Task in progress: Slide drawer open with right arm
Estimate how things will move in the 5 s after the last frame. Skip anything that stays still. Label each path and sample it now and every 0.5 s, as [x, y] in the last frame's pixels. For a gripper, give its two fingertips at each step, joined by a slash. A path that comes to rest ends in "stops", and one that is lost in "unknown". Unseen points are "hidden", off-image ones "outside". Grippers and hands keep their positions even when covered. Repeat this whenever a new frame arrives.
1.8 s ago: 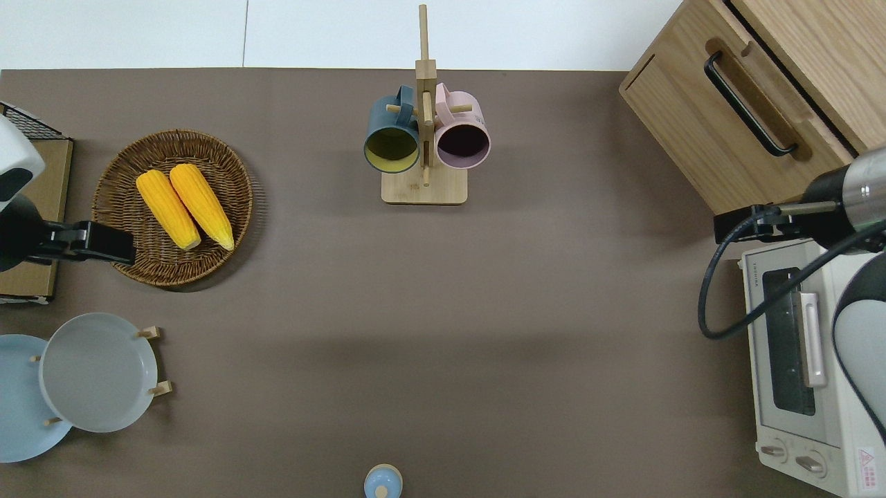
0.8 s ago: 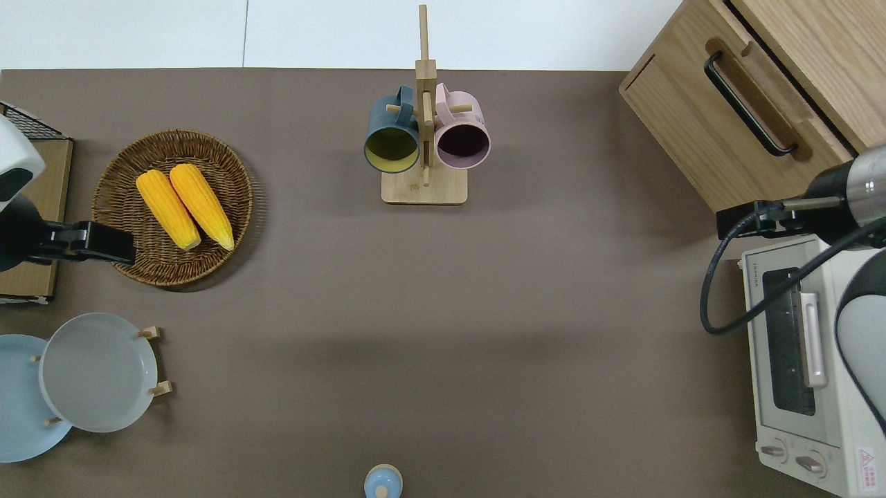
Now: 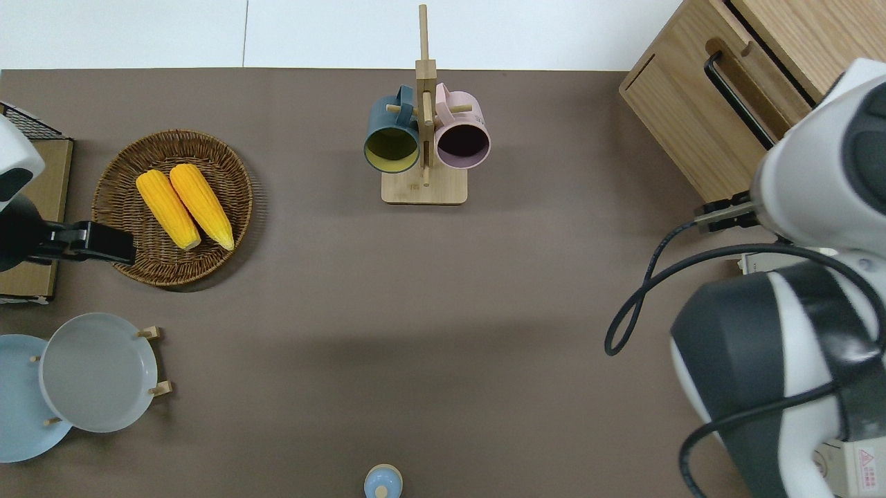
wooden drawer with black handle: [838, 46] [838, 46] [838, 46] [838, 46] [838, 46] [838, 46] [838, 46] [838, 46] [838, 46] [826, 53] [793, 74]
right gripper: [706, 208]/[710, 227] [833, 138]/[841, 159] [789, 117]/[797, 134] [748, 102]/[756, 116] [728, 92]/[736, 104] [740, 82]/[747, 92] [753, 75]/[760, 86] [753, 78]/[760, 89] [750, 83]/[757, 94] [736, 92]/[743, 103] [701, 114]/[708, 125]

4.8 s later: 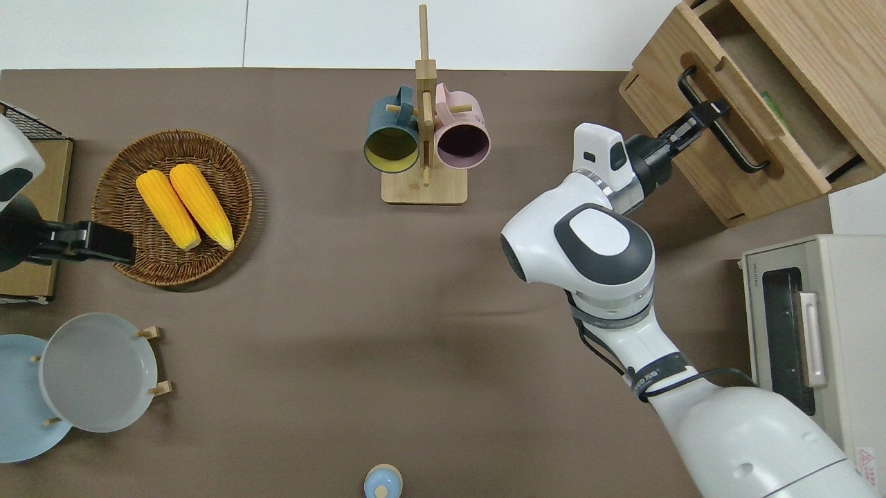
wooden drawer with black handle: [811, 62] [765, 92] [723, 120] [700, 137] [692, 144] stops
right gripper: [720, 102]/[727, 113] [673, 132]/[680, 143] [629, 160]/[636, 171] [606, 176]/[613, 187] [595, 182]/[602, 193] [589, 178]/[596, 189] [583, 179]/[590, 190] [570, 191]/[577, 203] [564, 204]/[570, 219] [555, 216]/[559, 236] [629, 205]/[631, 224]

